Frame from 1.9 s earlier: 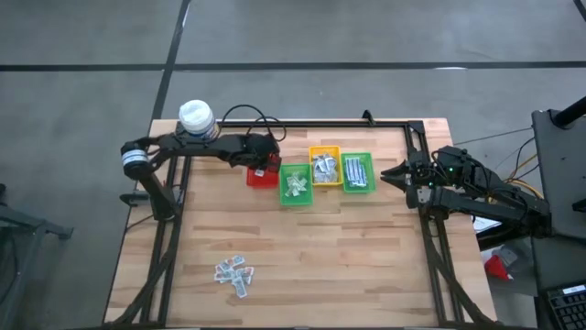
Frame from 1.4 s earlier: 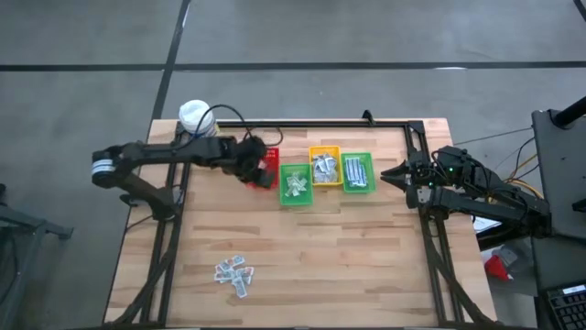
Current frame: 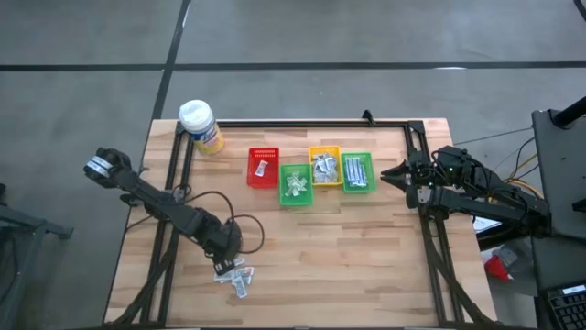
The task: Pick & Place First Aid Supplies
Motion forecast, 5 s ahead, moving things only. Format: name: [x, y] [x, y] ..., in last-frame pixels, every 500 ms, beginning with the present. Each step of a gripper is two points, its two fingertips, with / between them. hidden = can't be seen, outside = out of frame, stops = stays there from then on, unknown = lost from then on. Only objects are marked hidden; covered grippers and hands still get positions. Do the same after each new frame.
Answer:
small white sachet: [243, 272] [243, 272] [243, 272] [243, 272] [243, 272] [243, 272] [244, 271] [243, 270] [241, 263] [245, 247] [254, 215]
small white sachet: [245, 273] [245, 273] [245, 273] [245, 273] [245, 273] [246, 273] [246, 272] [247, 272] [252, 267] [261, 259] [263, 258]
robot's left gripper: [226, 252]/[228, 259] [222, 252]/[223, 259] [227, 256]/[227, 263] [226, 259]/[226, 266] [225, 261]/[225, 268] [227, 264]/[227, 267] [226, 267]/[226, 267] [226, 267]/[226, 267] [233, 260]/[233, 260] [239, 247]/[239, 247] [248, 214]/[248, 214]

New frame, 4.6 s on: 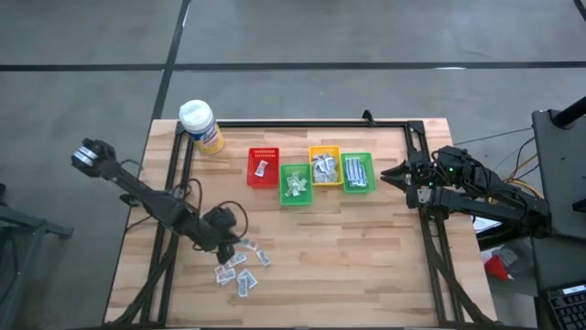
small white sachet: [245, 244] [256, 207] [260, 182] [264, 158] [264, 159] [265, 161] [265, 163] [265, 165] [265, 167] [265, 169] [265, 172]
robot's left gripper: [241, 242]/[241, 242] [249, 206]/[249, 206] [250, 171]/[250, 171] [255, 156]/[255, 156] [259, 153]/[259, 153] [258, 153]/[258, 153] [259, 157]/[259, 157] [259, 157]/[259, 157] [259, 159]/[259, 159] [260, 162]/[260, 162] [261, 164]/[261, 164]

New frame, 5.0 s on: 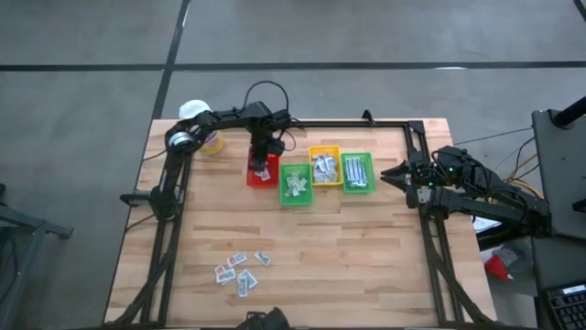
robot's left gripper: [261, 164]/[261, 164] [263, 163]/[263, 163] [264, 159]/[264, 161] [259, 154]/[259, 158] [256, 167]/[258, 171] [252, 193]/[255, 198] [240, 227]/[245, 231] [241, 239]/[243, 244] [240, 247]/[242, 252] [242, 249]/[244, 254] [240, 251]/[241, 257]

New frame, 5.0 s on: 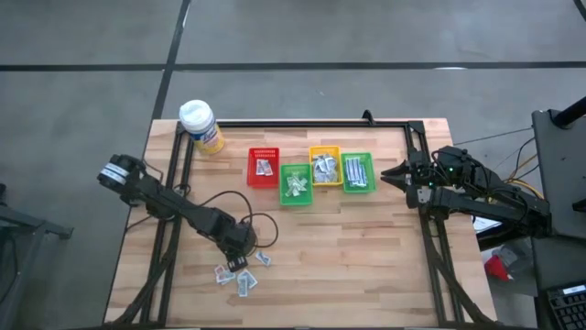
small white sachet: hidden hidden hidden hidden [248, 230] [254, 195] [257, 174] hidden hidden hidden hidden
robot's left gripper: [240, 251]/[241, 257] [240, 250]/[242, 255] [240, 247]/[240, 248] [242, 242]/[242, 242] [251, 227]/[251, 227] [256, 193]/[256, 193] [258, 154]/[258, 154] [263, 143]/[263, 143] [262, 158]/[262, 158] [259, 161]/[259, 161] [264, 163]/[264, 163]

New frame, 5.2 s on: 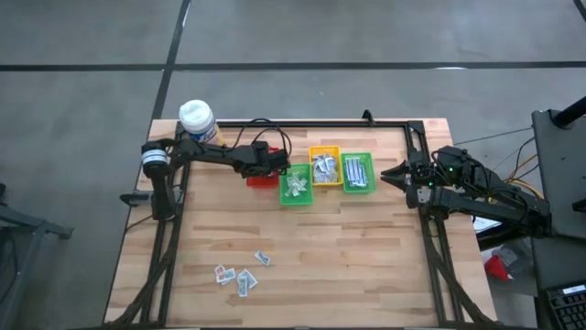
robot's left gripper: [266, 163]/[266, 163] [265, 163]/[267, 163] [267, 163]/[274, 164] [274, 180]/[280, 182] [270, 217]/[274, 221] [261, 230]/[264, 237] [261, 237]/[261, 245] [264, 243]/[264, 250] [266, 244]/[266, 251] [263, 248]/[263, 256] [263, 251]/[263, 255]

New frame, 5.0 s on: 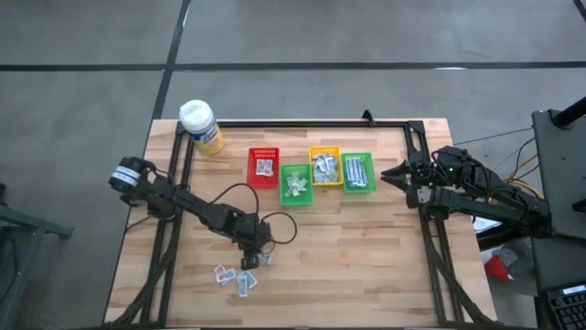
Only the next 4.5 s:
small white sachet: [263, 258] [267, 259] [277, 256] [281, 234] [271, 186] [265, 155] hidden hidden hidden hidden
robot's left gripper: [263, 251]/[263, 255] [264, 255]/[264, 255] [268, 254]/[268, 254] [284, 236]/[284, 236] [263, 180]/[263, 180] [257, 157]/[257, 157] [259, 167]/[259, 167] [260, 171]/[260, 171] [262, 170]/[264, 170] [264, 173]/[270, 175]

